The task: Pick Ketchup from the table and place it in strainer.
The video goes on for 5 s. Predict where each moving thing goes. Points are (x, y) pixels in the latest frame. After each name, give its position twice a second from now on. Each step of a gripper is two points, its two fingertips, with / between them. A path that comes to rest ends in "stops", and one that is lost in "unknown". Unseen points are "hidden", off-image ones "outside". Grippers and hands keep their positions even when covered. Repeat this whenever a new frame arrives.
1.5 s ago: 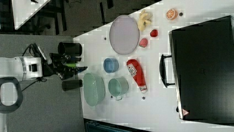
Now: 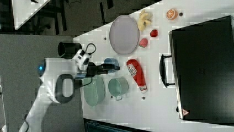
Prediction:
red ketchup bottle: (137, 74) (137, 74) (136, 75) (136, 75) (134, 72) (109, 74) (86, 76) (89, 81) (91, 86) (93, 90) (93, 90)
black robot gripper: (120, 68)/(108, 72) (127, 67)/(117, 72) (135, 69)/(125, 75) (144, 74)/(132, 79) (141, 73)/(130, 77) (118, 74)/(106, 80) (96, 76)/(84, 83) (95, 81)/(86, 86) (95, 87)/(87, 89) (93, 91)/(87, 91) (85, 91)/(78, 85)

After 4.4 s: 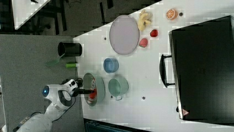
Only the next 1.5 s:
black robot gripper: (94, 92)/(89, 92) (86, 91)/(80, 86) (79, 90)/(72, 80) (72, 89)/(64, 75)

